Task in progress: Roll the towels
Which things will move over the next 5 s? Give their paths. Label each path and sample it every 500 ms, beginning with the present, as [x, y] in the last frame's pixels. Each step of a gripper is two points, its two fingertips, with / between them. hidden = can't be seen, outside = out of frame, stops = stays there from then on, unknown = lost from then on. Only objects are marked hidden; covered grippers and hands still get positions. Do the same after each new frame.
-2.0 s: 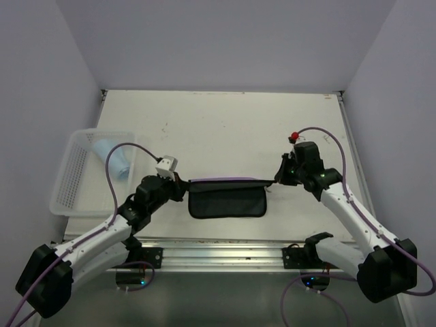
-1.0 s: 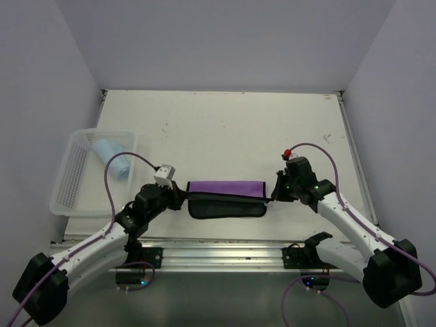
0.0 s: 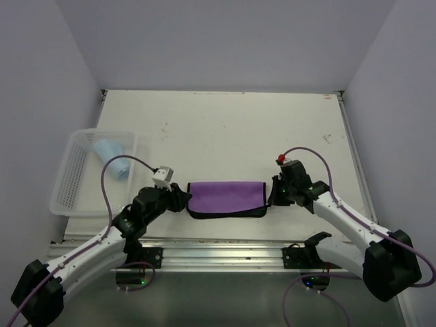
robot's left gripper: [186, 193]/[191, 194] [182, 192]/[192, 194] [180, 183]/[194, 184] [179, 179]/[189, 180] [187, 167]/[196, 168] [201, 177]/[203, 178] [203, 187]/[203, 187] stops
robot's right gripper: [269, 201]/[269, 201] [266, 199]/[272, 199] [261, 185]/[269, 186] [263, 184]/[268, 184] [262, 181]/[268, 181] [256, 170]/[257, 170] [228, 175]/[229, 175] [208, 181]/[209, 181] [206, 183]/[207, 183] [208, 183]/[209, 183] [211, 184]/[212, 184]

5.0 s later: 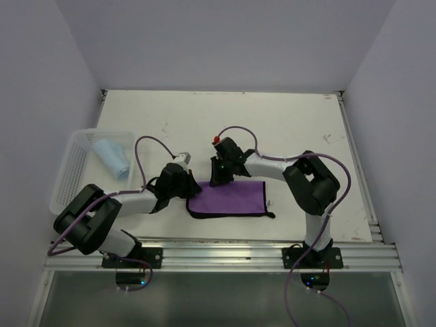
purple and black towel: [227, 200] [230, 200] [230, 200] [228, 200] [226, 200] [224, 199] [219, 195] stops
robot's left gripper: [201, 189]/[201, 189] [201, 188]/[201, 188] [205, 178]/[205, 178] [201, 187]/[201, 187] [200, 181]/[200, 181] [200, 180]/[200, 180] [192, 175]/[192, 175] [191, 176]/[191, 176] [187, 168]/[191, 168] [175, 147]/[193, 146] [148, 149]/[172, 144]
robot's right gripper: [211, 184]/[213, 184] [215, 183]/[218, 183] [218, 184]/[219, 184] [218, 184]/[220, 184] [217, 184]/[222, 184] [226, 187]/[231, 186] [240, 190]/[247, 190] [243, 193]/[251, 192] [248, 184]/[256, 184] [251, 205]/[259, 206] [247, 207]/[254, 208]

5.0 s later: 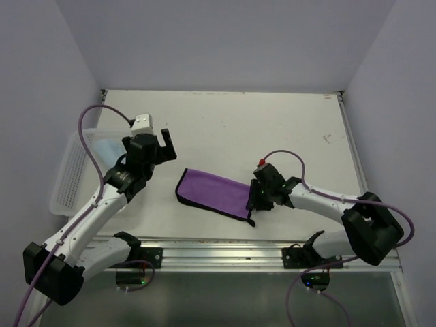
purple and black towel: [217, 195] [219, 192] [227, 184] [229, 180] [227, 182] [215, 183] [214, 183] [213, 183] [210, 185] stops
robot's left gripper: [146, 150]/[171, 145] [137, 161]/[161, 156] [137, 163]/[161, 157] [141, 163]/[165, 157] [143, 163]/[166, 157] [149, 163]/[170, 159] [179, 170]/[179, 170] [185, 186]/[185, 186] stops
robot's right gripper: [247, 207]/[254, 208] [252, 203]/[252, 203] [262, 177]/[262, 177] [267, 173]/[267, 173] [253, 172]/[253, 172] [233, 172]/[233, 172] [231, 172]/[231, 172] [224, 175]/[224, 175] [221, 177]/[221, 177] [215, 176]/[215, 176] [206, 181]/[206, 181]

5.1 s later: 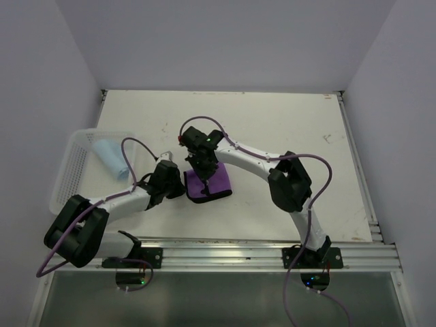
robot's right gripper: [204, 181]/[204, 181] [197, 184]/[197, 184] [193, 185]/[197, 183] [191, 184]/[196, 181] [202, 171]/[208, 169] [193, 179]/[199, 177] [194, 192]/[199, 190] [197, 192]/[198, 191] [196, 190]/[196, 190] [194, 191]/[194, 191] [190, 193]/[195, 191]

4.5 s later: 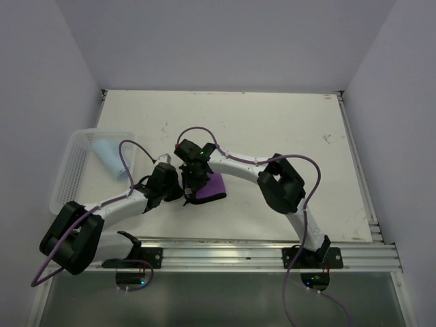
robot's left gripper: [183, 192]/[183, 192] [183, 192]/[183, 192] [181, 187]/[181, 187] [185, 170]/[185, 170] [212, 155]/[212, 155] [219, 166]/[219, 166] [216, 170]/[216, 170] [218, 168]/[218, 168] [215, 167]/[215, 167] stops
robot's right gripper: [194, 191]/[194, 191] [190, 193]/[195, 190] [194, 179]/[202, 176] [220, 175]/[220, 175] [222, 185]/[222, 185] [221, 186]/[221, 186] [221, 190]/[221, 190] [222, 189]/[222, 189] [225, 182]/[229, 182] [224, 187]/[231, 188] [223, 189]/[229, 190]

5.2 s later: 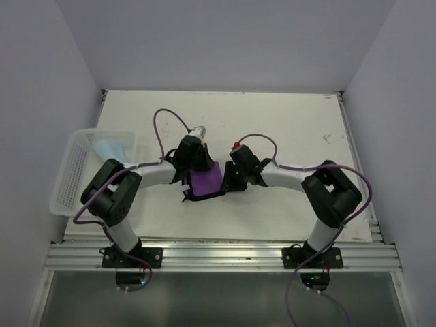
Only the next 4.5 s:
purple and black towel: [204, 181] [203, 181] [201, 181] [200, 181] [200, 181] [200, 180] [202, 181] [207, 183] [212, 187] [216, 190]
robot's left gripper: [214, 163]/[214, 163] [211, 165]/[211, 165] [213, 155]/[218, 154] [213, 165]/[218, 165] [213, 167]/[220, 168] [214, 167]/[221, 168] [215, 167]/[215, 167] [220, 168]/[220, 168] [228, 171]/[228, 171] [228, 171]/[228, 171]
robot's right gripper: [221, 189]/[227, 190] [222, 190]/[223, 190] [219, 191]/[219, 191] [218, 191]/[218, 191] [218, 191]/[218, 191] [217, 192]/[217, 192] [220, 191]/[220, 191] [226, 191]/[226, 191] [237, 193]/[237, 193] [239, 195]/[239, 195]

